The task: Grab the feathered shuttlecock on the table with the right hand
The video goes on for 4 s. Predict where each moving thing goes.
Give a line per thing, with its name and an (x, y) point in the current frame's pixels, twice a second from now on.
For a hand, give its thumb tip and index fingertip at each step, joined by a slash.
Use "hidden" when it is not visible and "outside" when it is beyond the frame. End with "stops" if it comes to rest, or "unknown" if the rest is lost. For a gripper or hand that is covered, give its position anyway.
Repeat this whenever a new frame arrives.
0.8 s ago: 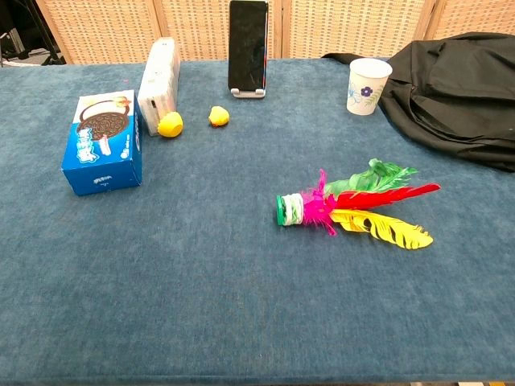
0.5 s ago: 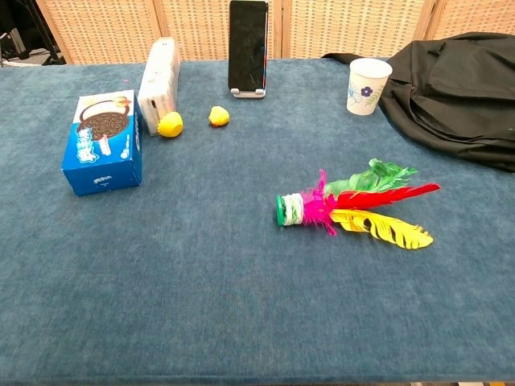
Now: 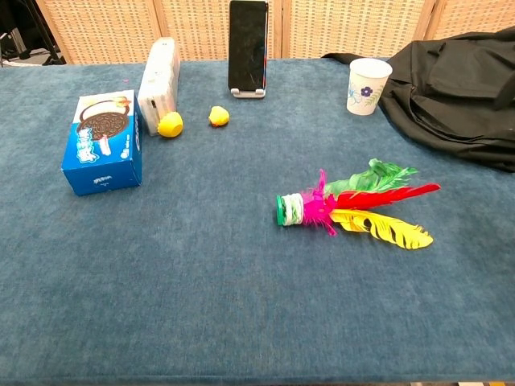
colorful feathered shuttlecock: (359, 204) (359, 204) (358, 203) (365, 196) (402, 158) (416, 141) (396, 136) (384, 131) (385, 131)
right robot hand: (513, 165)/(497, 106) (425, 198)/(408, 166) (420, 194)/(411, 175) (421, 180)/(419, 171) (450, 127)/(447, 120) (451, 112)/(449, 105) (427, 129)/(424, 101) outside outside

